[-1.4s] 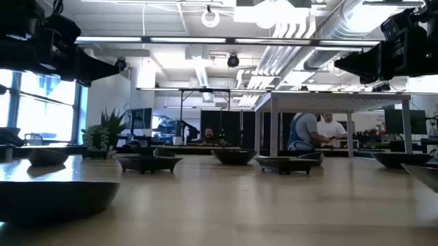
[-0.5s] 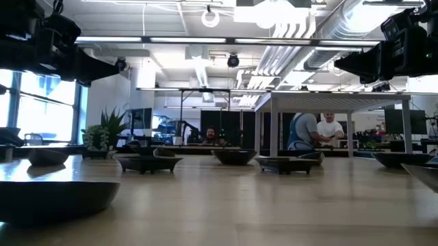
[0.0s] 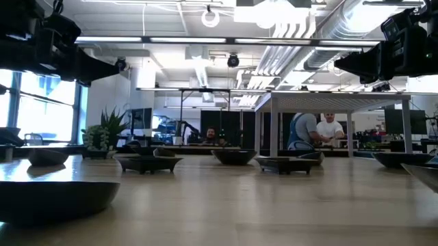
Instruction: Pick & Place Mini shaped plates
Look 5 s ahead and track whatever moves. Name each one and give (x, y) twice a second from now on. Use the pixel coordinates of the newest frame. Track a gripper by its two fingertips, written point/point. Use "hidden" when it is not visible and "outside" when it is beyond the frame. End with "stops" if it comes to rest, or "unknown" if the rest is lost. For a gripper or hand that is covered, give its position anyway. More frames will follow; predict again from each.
robot's right gripper: (334, 65)/(334, 65) (334, 65)/(334, 65) (335, 62)/(335, 62) (333, 25)/(333, 25) (315, 79)/(315, 79) (323, 125)/(328, 129) (320, 157)/(328, 160) (318, 162)/(321, 163) (311, 137)/(311, 137) (323, 140)/(328, 144) (321, 160)/(324, 161)

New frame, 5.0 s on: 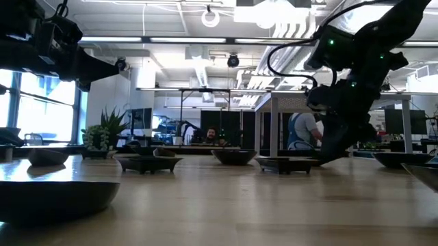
small dark shallow dish: (311, 161) (311, 120) (310, 80) (311, 66) (315, 92) (315, 93) (315, 93) hidden hidden hidden hidden
robot's right gripper: (321, 160)/(324, 161) (316, 156)/(317, 156) (302, 82)/(302, 82) (325, 68)/(325, 68) (322, 93)/(322, 93) (324, 95)/(324, 95) (326, 97)/(326, 97) (318, 97)/(322, 99) (322, 84)/(327, 87) (312, 78)/(312, 78) (280, 54)/(280, 54)

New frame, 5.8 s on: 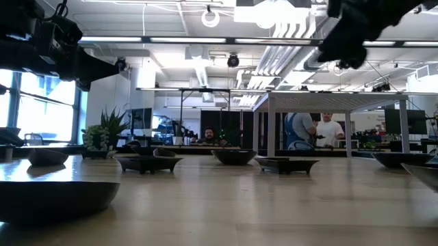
black oblong dish: (403, 160) (403, 160) (403, 160) (404, 159) (386, 141) (314, 71) (281, 66) (280, 84) (282, 89) (282, 93) hidden
robot's right gripper: (319, 52)/(318, 62) (379, 118)/(387, 120) (390, 150)/(397, 148) (396, 164)/(399, 163) (377, 139)/(377, 139) (290, 20)/(290, 20) (277, 67)/(277, 67) (277, 80)/(277, 80) (282, 89)/(282, 89) (281, 91)/(281, 90) (277, 76)/(278, 74)

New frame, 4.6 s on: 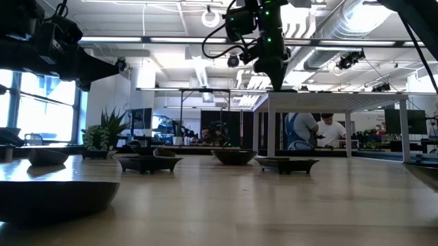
robot's left gripper: (119, 71)/(119, 71) (119, 71)/(119, 71) (119, 71)/(119, 71) (119, 71)/(119, 71) (119, 71)/(119, 71) (120, 67)/(120, 67) (125, 59)/(125, 59) (118, 104)/(121, 102) (90, 125)/(102, 122) (78, 142)/(91, 143) (78, 152)/(89, 153)
robot's right gripper: (281, 91)/(281, 90) (274, 69)/(276, 68) (265, 58)/(265, 58) (281, 47)/(281, 47) (293, 39)/(292, 39) (293, 45)/(293, 45) (293, 43)/(293, 43) (292, 37)/(292, 37) (292, 44)/(292, 44) (294, 49)/(294, 49) (294, 49)/(294, 49)

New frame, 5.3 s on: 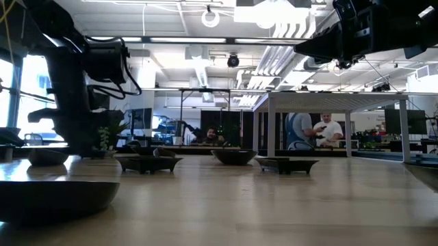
small black square footed dish: (92, 154) (100, 152) (135, 141) (170, 114) (204, 97) (233, 93) (247, 93) (250, 92) stops
robot's left gripper: (82, 153)/(86, 153) (100, 144)/(100, 144) (126, 131)/(126, 131) (158, 107)/(159, 107) (196, 99)/(196, 99) (225, 94)/(225, 94) (237, 89)/(237, 89) stops
robot's right gripper: (294, 49)/(294, 49) (294, 49)/(294, 49) (293, 49)/(293, 49) (292, 56)/(292, 56) (277, 74)/(277, 75) (258, 73)/(260, 76) (253, 82)/(254, 83) (253, 82)/(253, 82) (257, 85)/(257, 85) (258, 90)/(259, 91) (258, 91)/(258, 91)

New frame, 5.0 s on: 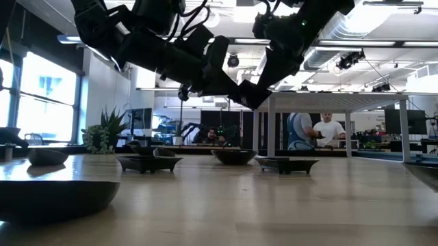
small black square footed dish: (251, 95) (250, 95) (273, 84) (312, 66) (337, 62) (342, 78) (341, 85) (339, 86) hidden hidden hidden
robot's left gripper: (238, 91)/(239, 91) (226, 78)/(229, 75) (206, 67)/(206, 67) (191, 69)/(191, 69) (191, 70)/(191, 70) (191, 70)/(191, 70) (191, 69)/(191, 69) (190, 71)/(190, 71) stops
robot's right gripper: (258, 91)/(258, 91) (257, 91)/(257, 91) (262, 80)/(262, 80) (309, 54)/(309, 54) (358, 59)/(358, 59) (352, 78)/(352, 78) (352, 83)/(352, 83) (348, 84)/(348, 84) (350, 90)/(350, 90) (349, 90)/(355, 90) (341, 88)/(345, 88)

